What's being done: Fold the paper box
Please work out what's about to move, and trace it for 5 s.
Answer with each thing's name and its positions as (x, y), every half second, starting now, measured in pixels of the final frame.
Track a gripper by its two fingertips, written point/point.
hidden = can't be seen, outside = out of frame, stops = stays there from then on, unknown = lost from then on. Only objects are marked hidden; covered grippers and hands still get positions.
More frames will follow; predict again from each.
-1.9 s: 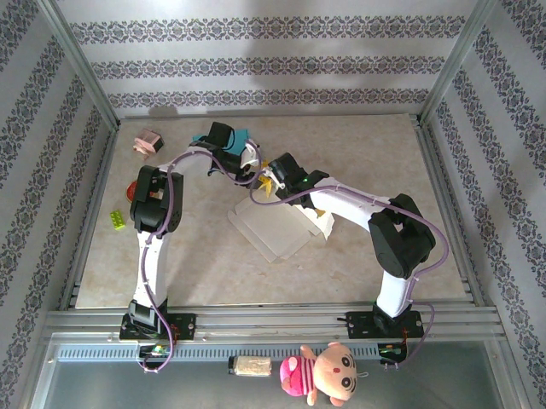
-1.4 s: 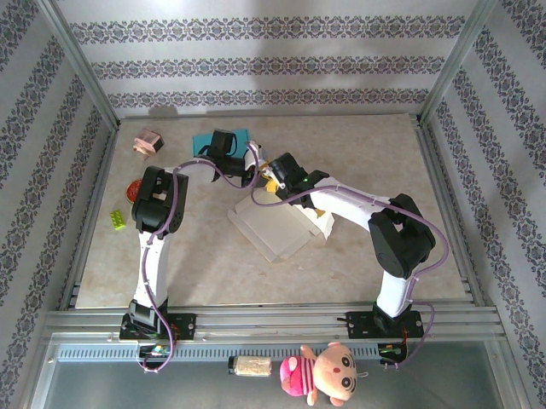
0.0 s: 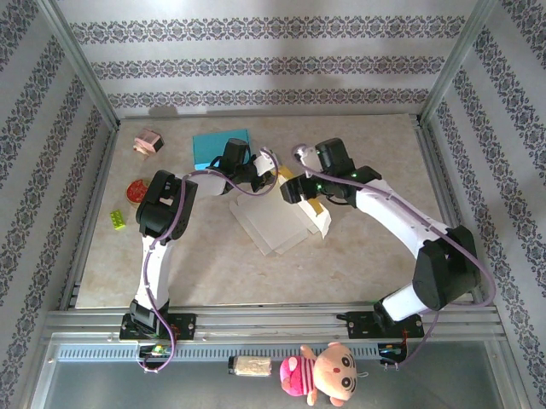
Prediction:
yellow and white paper box: (281, 211) (281, 210) (278, 208) (275, 206) (271, 204) (270, 202) (272, 201) (283, 197) (296, 195) (302, 199) (302, 200)
robot's left gripper: (278, 174)/(278, 175) (276, 171)/(279, 177) (274, 168)/(276, 174) (277, 166)/(278, 168) (278, 164)/(281, 169) (279, 164)/(280, 166) (281, 159)/(283, 161) (269, 154)/(270, 154) (265, 171)/(272, 173) (256, 165)/(270, 167) (265, 157)/(282, 155)
robot's right gripper: (284, 191)/(304, 182) (288, 182)/(300, 182) (289, 184)/(300, 183) (287, 188)/(299, 186) (287, 188)/(298, 187) (286, 188)/(299, 186) (285, 184)/(298, 182) (302, 156)/(321, 159) (324, 145)/(343, 152) (325, 157)/(345, 165) (327, 162)/(346, 173)

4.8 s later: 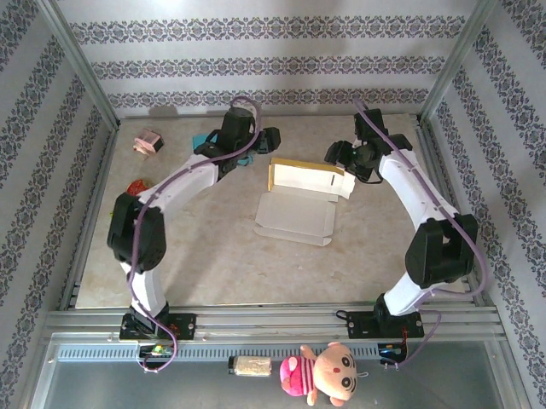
yellow and white paper box: (302, 199) (301, 201) (300, 202) (299, 203) (301, 202) (302, 201) (301, 201) (300, 200) (299, 203) (296, 210) (293, 214)
robot's left gripper: (260, 137)/(276, 136) (269, 162)/(284, 159) (266, 166)/(280, 163) (265, 167)/(279, 163) (265, 167)/(279, 163) (265, 166)/(279, 163) (265, 167)/(279, 163) (263, 166)/(277, 163) (263, 166)/(277, 163) (259, 168)/(274, 165) (259, 168)/(274, 166)
robot's right gripper: (330, 160)/(350, 171) (322, 163)/(339, 173) (319, 165)/(328, 171) (339, 178)/(354, 188) (322, 194)/(338, 204) (321, 184)/(337, 193) (323, 184)/(334, 191) (316, 184)/(324, 189) (315, 187)/(325, 193) (332, 183)/(354, 189) (326, 178)/(345, 182)

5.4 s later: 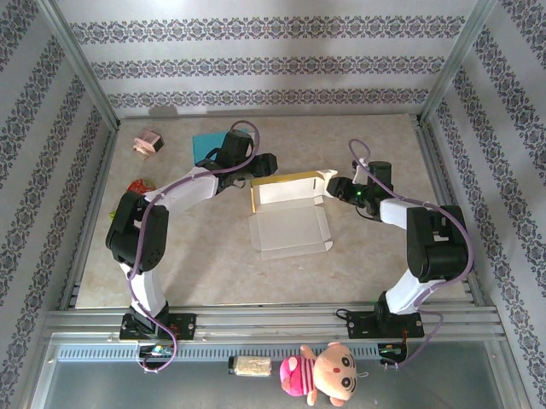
yellow and white paper box: (290, 214) (273, 198) (265, 197) (257, 196) (255, 202) (256, 206) (259, 205) stops
robot's left gripper: (258, 166)/(274, 164) (264, 160)/(279, 181) (265, 153)/(273, 179) (252, 136)/(256, 168) (259, 149)/(261, 178) (258, 172)/(260, 185) (257, 172)/(259, 177) (254, 170)/(257, 175) stops
robot's right gripper: (328, 185)/(335, 188) (319, 183)/(322, 183) (310, 182)/(311, 181) (303, 170)/(304, 170) (300, 177)/(300, 177) (301, 178)/(301, 178) (296, 173)/(297, 171) (288, 173)/(290, 172) (285, 172)/(286, 172) (296, 176)/(306, 176) (285, 177)/(295, 180)

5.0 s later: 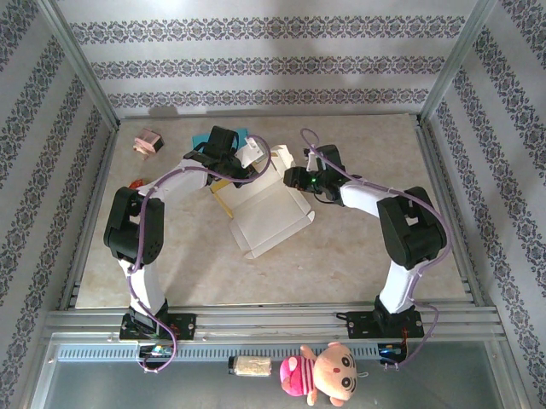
yellow and white paper box: (262, 203) (262, 203) (262, 203) (262, 203) (262, 203) (260, 205) (252, 210) (240, 207) (233, 203) (236, 202) (239, 201)
robot's left gripper: (254, 169)/(257, 174) (254, 169)/(257, 174) (254, 169)/(257, 174) (254, 169)/(258, 174) (254, 169)/(258, 174) (253, 169)/(256, 173) (252, 168)/(261, 177) (223, 154)/(244, 159) (181, 180)/(193, 166) (194, 172)/(198, 165) (201, 172)/(204, 165)
robot's right gripper: (285, 177)/(295, 180) (279, 176)/(285, 178) (272, 180)/(279, 182) (294, 162)/(307, 158) (287, 167)/(291, 165) (282, 175)/(284, 175) (276, 189)/(277, 189) (275, 185)/(277, 185) (271, 187)/(273, 186) (271, 187)/(272, 187) (258, 189)/(263, 187)

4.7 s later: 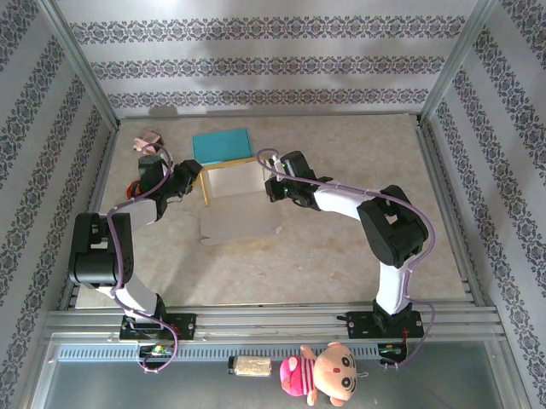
yellow and white paper box: (238, 201) (240, 201) (243, 202) (245, 203) (246, 203) (249, 202) (251, 199) stops
robot's left gripper: (200, 174)/(203, 167) (200, 172)/(204, 165) (204, 171)/(209, 166) (206, 171)/(211, 166) stops
robot's right gripper: (267, 187)/(269, 186) (255, 190)/(263, 188) (272, 185)/(286, 181) (313, 158)/(325, 154) (297, 183)/(305, 174) (287, 186)/(293, 178) (274, 182)/(280, 173) (265, 171)/(272, 167) (268, 174)/(279, 167) (304, 157)/(315, 150) (298, 173)/(305, 162)

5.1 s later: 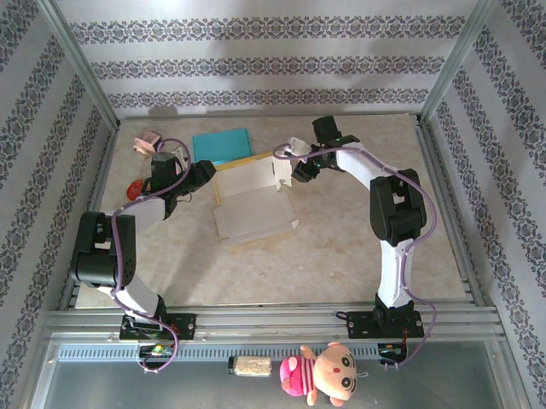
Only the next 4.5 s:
yellow and white paper box: (253, 197) (255, 194) (254, 197) (253, 201) (254, 199) (256, 198) (258, 199) (258, 199) (263, 199) (267, 199)
robot's left gripper: (210, 172)/(215, 167) (210, 172)/(215, 167) (208, 174)/(218, 167) (206, 137)/(227, 141) (236, 162)/(252, 172) (244, 164)/(256, 175) stops
robot's right gripper: (295, 174)/(301, 163) (282, 172)/(287, 161) (270, 164)/(278, 159) (277, 171)/(286, 166) (284, 173)/(285, 173) (280, 173)/(284, 172) (270, 176)/(277, 174) (272, 173)/(278, 171) (272, 169)/(277, 169) (275, 167)/(277, 167)

